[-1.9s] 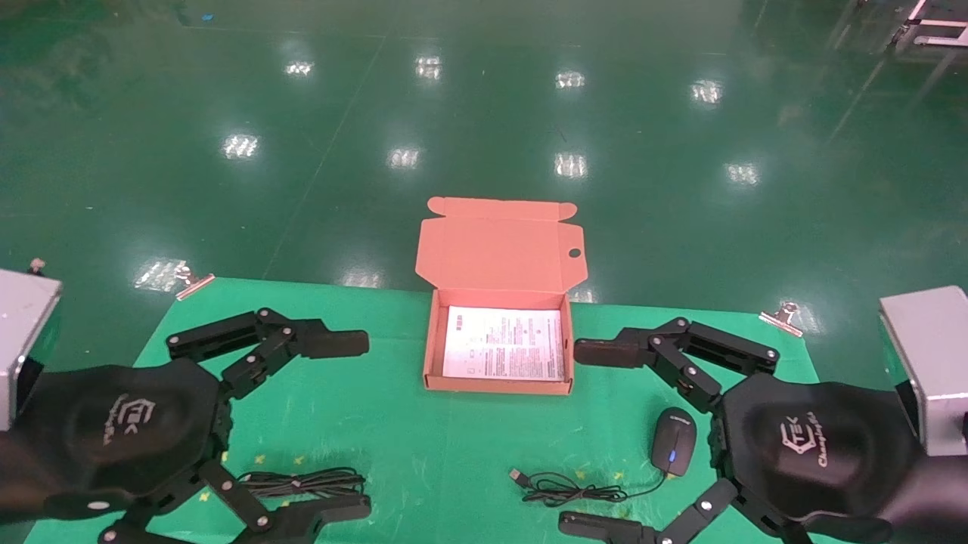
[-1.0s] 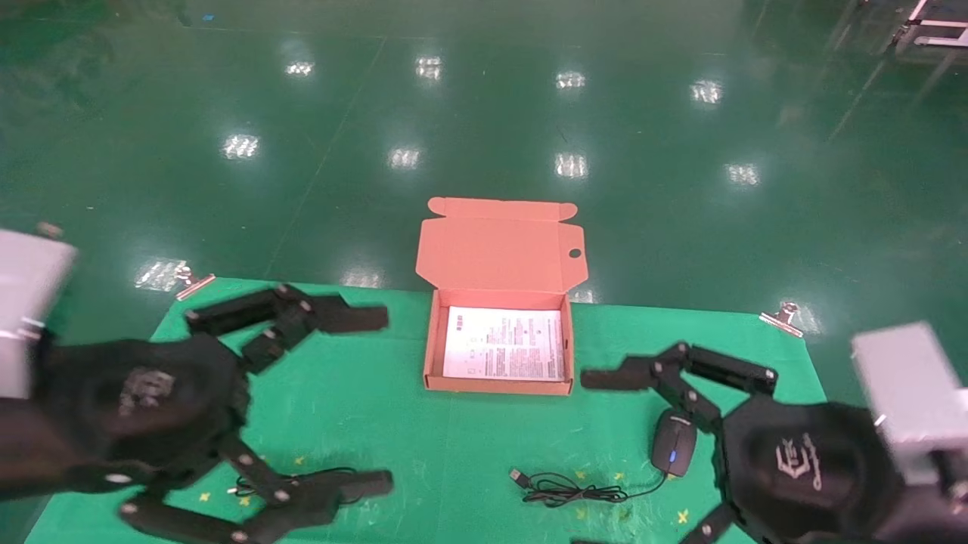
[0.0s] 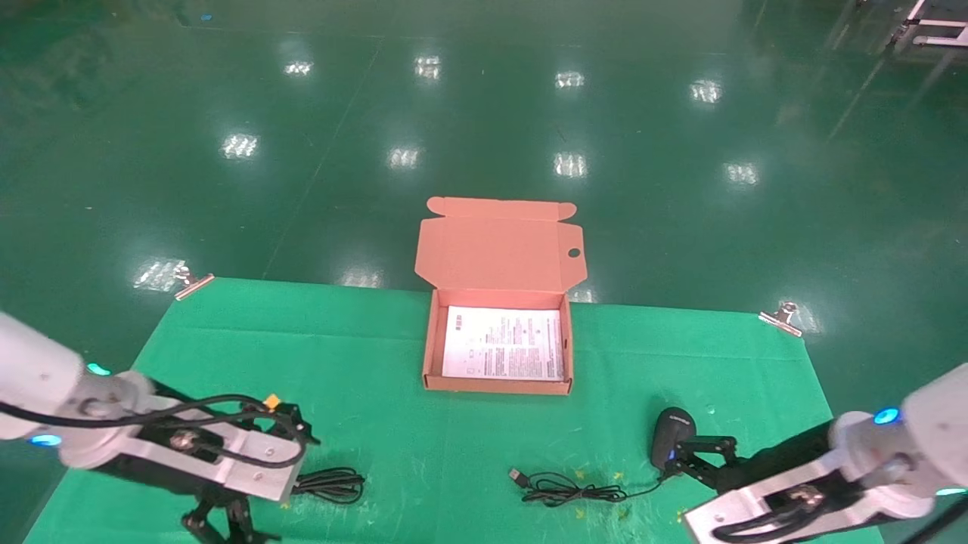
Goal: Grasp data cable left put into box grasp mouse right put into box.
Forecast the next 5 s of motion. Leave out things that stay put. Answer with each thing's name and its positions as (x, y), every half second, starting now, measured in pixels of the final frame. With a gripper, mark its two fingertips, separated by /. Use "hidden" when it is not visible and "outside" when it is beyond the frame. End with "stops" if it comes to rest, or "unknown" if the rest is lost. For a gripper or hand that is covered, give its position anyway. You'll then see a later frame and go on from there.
black coiled data cable: (299, 485) (299, 485) (299, 485) (299, 485) (299, 485) (299, 485) (301, 478) (288, 447) (288, 352) (298, 217) (309, 83)
black wired mouse: (673, 441) (673, 441) (673, 441) (673, 441) (673, 441) (673, 441) (673, 441) (677, 428) (640, 350) (576, 231) (511, 112)
robot's left gripper: outside/(324, 469) (282, 535)/(300, 467) (293, 518)/(296, 458) (281, 514)/(282, 456) (271, 514)/(274, 457) (278, 506)/(279, 466) (281, 495)/(282, 478) (277, 478)/(277, 471) (258, 344)/(258, 337) (287, 163)/(285, 156) (283, 109)/(280, 102)
robot's right gripper: outside/(668, 500) (662, 530)/(633, 465) (610, 515)/(592, 454) (595, 512)/(578, 454) (590, 512)/(574, 455) (588, 505)/(575, 462) (582, 494)/(576, 474) (590, 458)/(589, 452) (644, 265)/(645, 261) (548, 41)/(550, 34) outside

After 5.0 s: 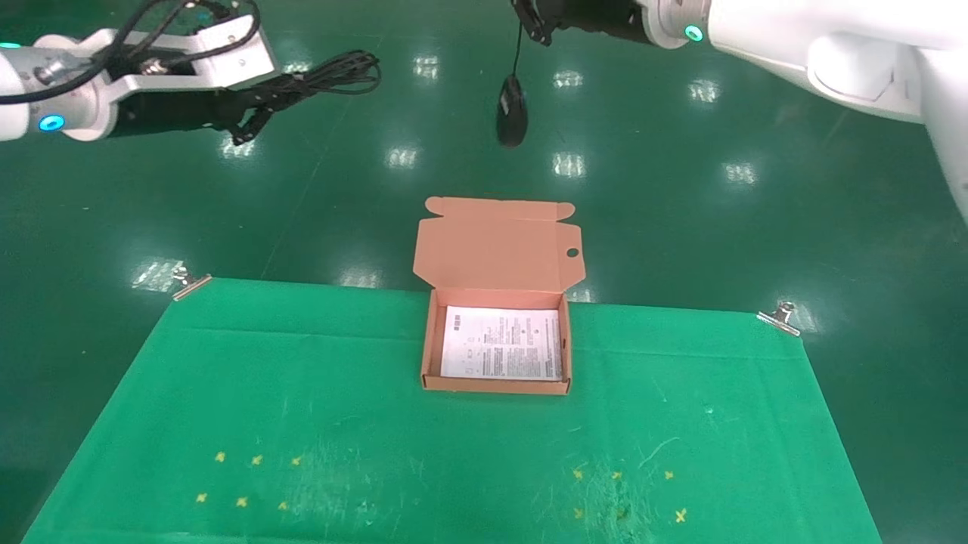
black coiled data cable: (309, 83) (287, 144) (272, 174) (268, 178) (268, 178) (281, 191) (346, 252) (440, 283) (490, 305) (493, 332) (490, 346)
black wired mouse: (511, 112) (492, 200) (493, 263) (476, 328) (460, 360) (464, 362) (470, 364) stops
robot's left gripper: (283, 109)/(280, 102) (255, 165)/(253, 158) (236, 189)/(234, 183) (234, 190)/(232, 184) (234, 191)/(232, 184) (248, 204)/(247, 198) (328, 257)/(327, 251) (420, 287)/(420, 281) (461, 301)/(461, 295) (470, 308)/(470, 300) (451, 279)/(449, 260)
robot's right gripper: outside (483, 83)/(485, 77) (468, 179)/(470, 174) (447, 239)/(448, 234) (469, 298)/(471, 294) (478, 302)/(482, 295) (528, 261)/(542, 237) (604, 221)/(632, 178) (645, 193)/(681, 139) (647, 192)/(684, 137) (648, 176)/(686, 118)

